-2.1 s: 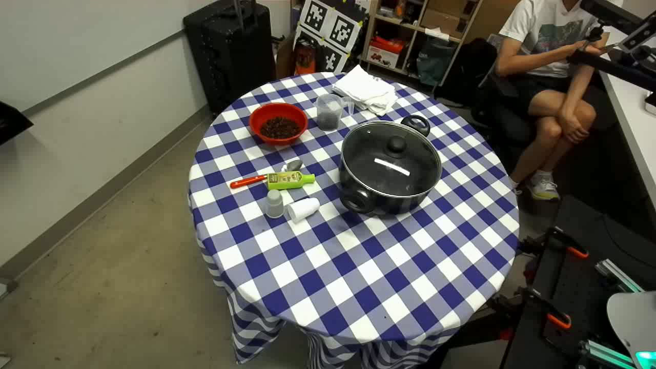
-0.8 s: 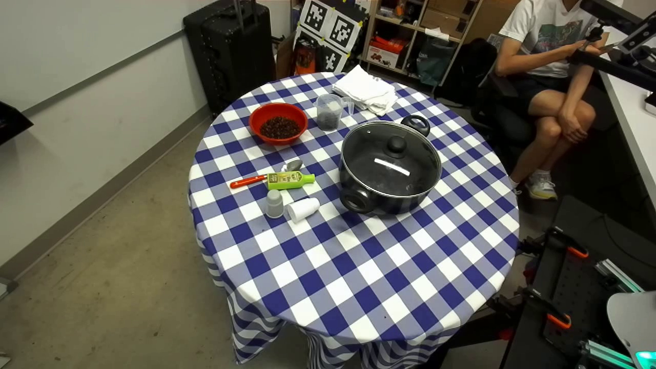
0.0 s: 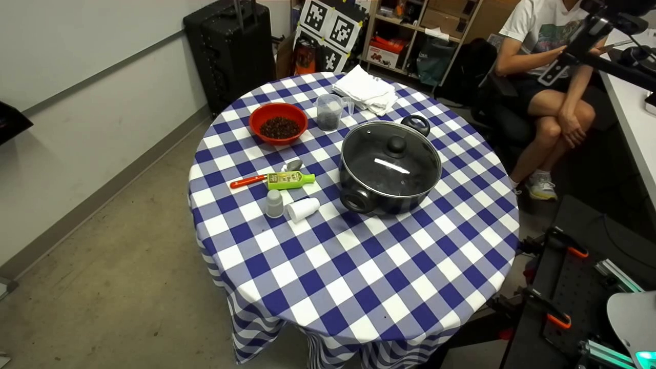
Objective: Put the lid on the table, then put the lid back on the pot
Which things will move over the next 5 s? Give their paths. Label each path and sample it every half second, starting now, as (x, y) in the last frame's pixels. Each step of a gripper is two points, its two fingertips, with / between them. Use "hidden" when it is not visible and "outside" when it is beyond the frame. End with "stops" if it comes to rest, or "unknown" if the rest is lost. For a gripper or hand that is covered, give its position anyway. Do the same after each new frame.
glass lid with black knob: (392, 158) (392, 158) (392, 158) (392, 158) (392, 158) (392, 158) (392, 158) (392, 158) (394, 153) (401, 128) (416, 97)
gripper: (554, 68)/(544, 82) (499, 71)/(482, 82) (449, 90)/(427, 106) (425, 116)/(402, 134) (416, 128)/(394, 145) (407, 136)/(387, 153) (407, 136)/(387, 153) (407, 131)/(389, 148) (399, 138)/(389, 148) (400, 137)/(390, 146) (425, 79)/(416, 86)

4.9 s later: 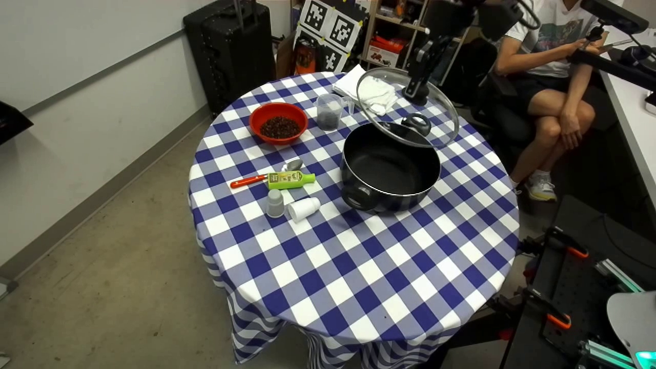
glass lid with black knob: (408, 106) (462, 96) (510, 122) (511, 145) (497, 164) (486, 169) (475, 175) stops
gripper: (418, 89)/(409, 96) (490, 57)/(480, 61) (523, 103)/(511, 106) (524, 131)/(508, 131) (509, 152)/(493, 151) (492, 160)/(476, 159) (484, 164)/(469, 162) (481, 168)/(465, 166) (483, 170)/(464, 166) stops

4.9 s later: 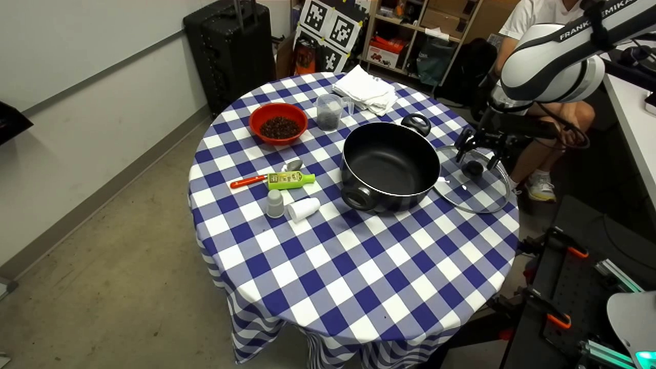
glass lid with black knob: (472, 178) (472, 178) (472, 178) (473, 177) (483, 168) (494, 128) (487, 102) (458, 107) (429, 111) (414, 118) (408, 126)
gripper: (487, 169)/(458, 164) (489, 172)/(460, 168) (483, 175)/(464, 173) (481, 175)/(466, 173) (494, 167)/(478, 165) (520, 122)/(504, 121) (500, 92)/(485, 94) (464, 103)/(450, 108) (447, 98)/(433, 106) (428, 118)/(415, 126) (421, 122)/(409, 131)

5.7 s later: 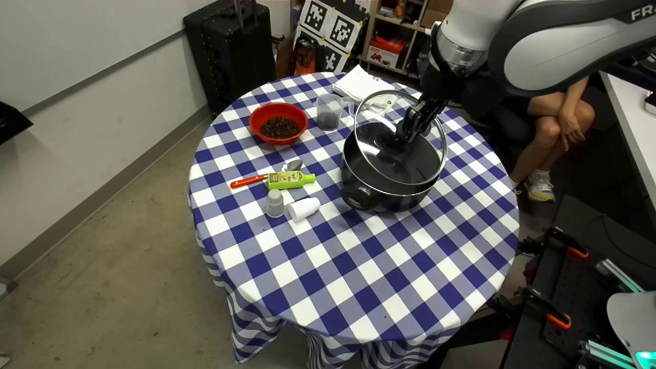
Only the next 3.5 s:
glass lid with black knob: (401, 137) (400, 141) (399, 145) (399, 148) (403, 154) (403, 157) (403, 160) (403, 163)
gripper: (419, 129)/(407, 138) (419, 132)/(406, 141) (417, 134)/(406, 144) (417, 136)/(407, 147) (420, 140)/(412, 152) (419, 142)/(411, 154) stops

